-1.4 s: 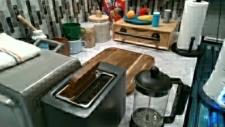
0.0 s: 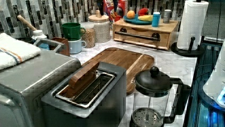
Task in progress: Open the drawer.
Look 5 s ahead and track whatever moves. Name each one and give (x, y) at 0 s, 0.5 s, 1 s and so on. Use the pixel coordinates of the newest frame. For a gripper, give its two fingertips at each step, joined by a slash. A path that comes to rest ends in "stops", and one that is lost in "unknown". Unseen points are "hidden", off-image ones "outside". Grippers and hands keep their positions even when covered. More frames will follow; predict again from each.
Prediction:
wooden drawer with black handle: (143, 34) (143, 34) (143, 34) (143, 34) (143, 34) (143, 34) (143, 34) (143, 34) (143, 34) (141, 36) (138, 39)
black robot gripper: (101, 12)/(115, 12) (115, 15)/(126, 12) (123, 20)/(131, 16) (123, 22)/(131, 17) (120, 28)/(128, 23) (123, 40)/(130, 35) (128, 45)/(135, 39) (128, 45)/(136, 39) (129, 44)/(136, 39) (124, 47)/(131, 41) (119, 50)/(126, 43)

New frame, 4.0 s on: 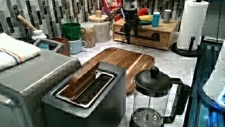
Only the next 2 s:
wooden drawer with black handle: (143, 34) (141, 36) (138, 39) (136, 41) (134, 43)
black robot gripper: (129, 44)/(136, 39) (124, 47)/(131, 41) (119, 50)/(126, 43) (114, 53)/(122, 46) (110, 56)/(119, 48)

